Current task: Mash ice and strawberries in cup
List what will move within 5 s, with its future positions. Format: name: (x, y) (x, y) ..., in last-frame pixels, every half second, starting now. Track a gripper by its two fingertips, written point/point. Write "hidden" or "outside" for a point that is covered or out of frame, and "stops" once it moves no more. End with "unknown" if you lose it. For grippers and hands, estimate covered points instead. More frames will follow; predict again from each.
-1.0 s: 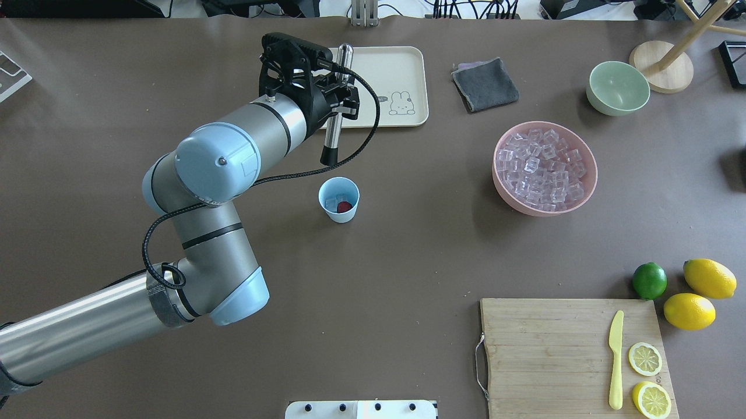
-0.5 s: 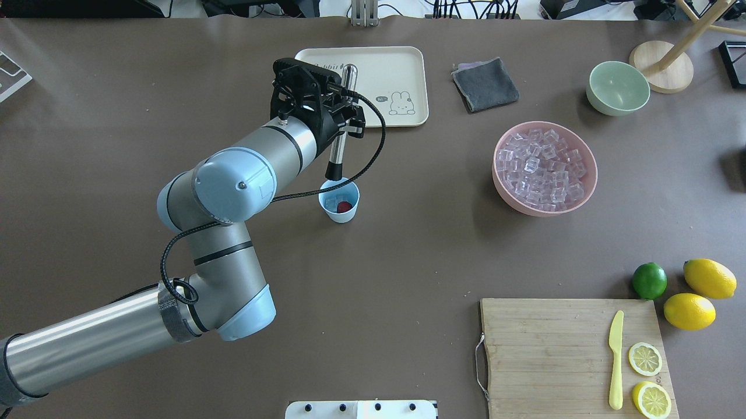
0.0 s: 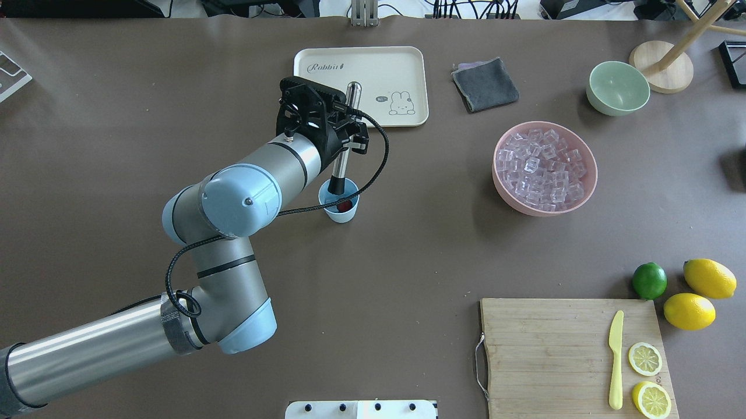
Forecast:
steel muddler with black tip: (345, 139) (342, 141) (296, 85) (136, 108) (6, 127) hidden (9, 195) (30, 204) stops
robot's left gripper: (349, 111)/(362, 115) (353, 123)/(366, 127) (299, 41)/(313, 45) (119, 31)/(132, 32) (5, 122)/(18, 123) outside/(4, 163) (21, 171)/(32, 172) (0, 134)/(36, 137) outside outside outside

